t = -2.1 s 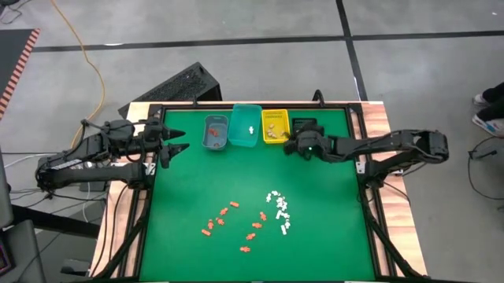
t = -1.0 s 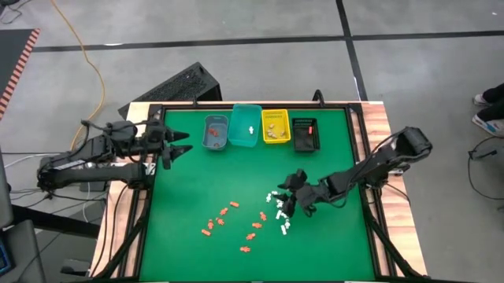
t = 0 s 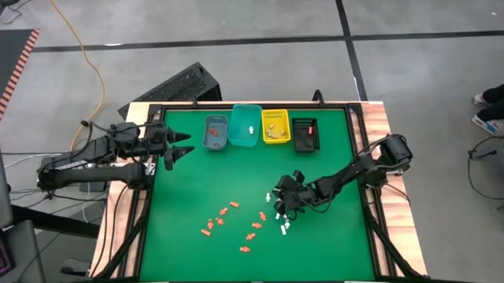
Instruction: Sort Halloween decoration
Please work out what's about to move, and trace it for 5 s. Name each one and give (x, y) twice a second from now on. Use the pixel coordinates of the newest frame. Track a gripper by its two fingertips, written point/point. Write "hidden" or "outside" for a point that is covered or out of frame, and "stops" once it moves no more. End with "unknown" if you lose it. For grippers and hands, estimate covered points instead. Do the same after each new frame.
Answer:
white ghost figurine: hidden hidden hidden (264, 188) (265, 189) (265, 189) hidden hidden (256, 183) (246, 155) (247, 130)
robot's right gripper: (274, 195)/(276, 192) (270, 193)/(271, 193) (260, 175)/(260, 174) (249, 152)/(249, 151) (261, 185)/(262, 180) (263, 191)/(262, 181) (264, 193)/(263, 184) (265, 192)/(265, 187) (259, 186)/(259, 186) (243, 153)/(243, 152) (248, 127)/(250, 124)

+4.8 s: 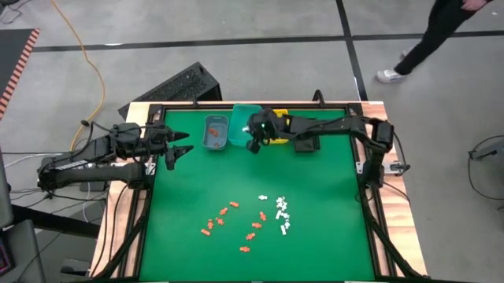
white ghost figurine: (247, 129) (245, 132) (237, 138) (237, 138) (237, 138) (237, 138) (237, 138) (237, 138) (237, 138) hidden (237, 138)
white ghost figurine: (262, 197) (262, 197) (262, 197) hidden (262, 197) (262, 197) hidden hidden hidden (239, 136) (242, 123)
robot's right gripper: (247, 131)/(248, 129) (246, 131)/(249, 124) (249, 176)/(249, 168) (256, 200)/(256, 191) (263, 201)/(263, 193) (261, 203)/(261, 195) (262, 204)/(263, 198) (259, 200)/(259, 199) (241, 176)/(241, 175) (239, 131)/(240, 130) (242, 124)/(245, 120)

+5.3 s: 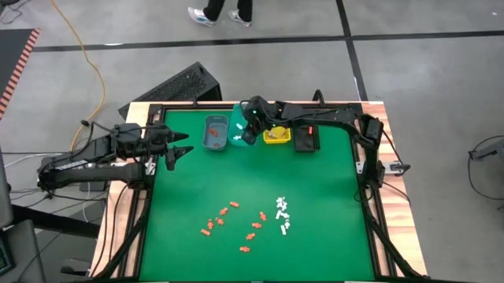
robot's right gripper: (243, 131)/(247, 125) (272, 186)/(272, 179) (279, 201)/(277, 194) (280, 199)/(279, 193) (281, 200)/(280, 194) (282, 201)/(281, 195) (280, 197)/(280, 191) (276, 198)/(276, 191) (279, 204)/(277, 198) (279, 195)/(277, 189) (275, 193)/(273, 187)

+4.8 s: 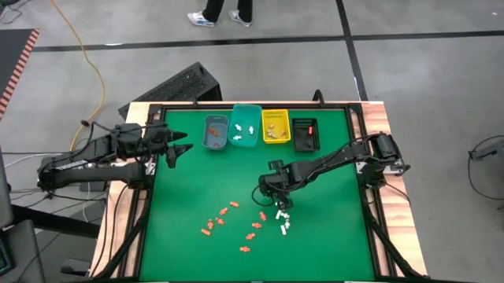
robot's right gripper: (273, 191)/(271, 185) (278, 192)/(276, 186) (280, 194)/(277, 189) (279, 190)/(277, 184) (278, 186)/(278, 185) (247, 162)/(247, 161) (244, 124)/(244, 122) (245, 130)/(247, 124) (268, 184)/(267, 177) (276, 205)/(275, 197) (278, 207)/(277, 200)

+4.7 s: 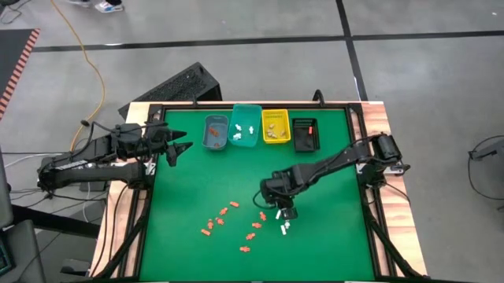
white ghost figurine: (280, 203) hidden hidden hidden (240, 144) (245, 120) (244, 127) stops
robot's right gripper: (278, 206)/(276, 199) (279, 205)/(278, 198) (277, 202)/(277, 202) (262, 189)/(262, 189) (239, 142)/(239, 141) (246, 123)/(246, 123) (246, 121)/(249, 117) (245, 134)/(247, 128) (272, 184)/(272, 177) (280, 217)/(277, 211) (278, 217)/(275, 211)

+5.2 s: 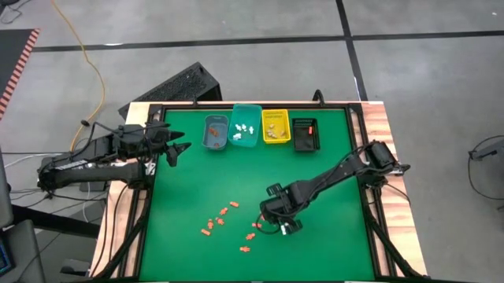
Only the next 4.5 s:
white ghost figurine: hidden hidden hidden hidden hidden (243, 130) hidden (251, 141) stops
robot's right gripper: (279, 217)/(276, 211) (278, 218)/(275, 212) (278, 216)/(277, 214) (264, 198)/(264, 198) (240, 146)/(240, 146) (240, 124)/(241, 122) (249, 147)/(251, 139) (276, 192)/(274, 186) (285, 210)/(282, 204) (286, 210)/(283, 204)

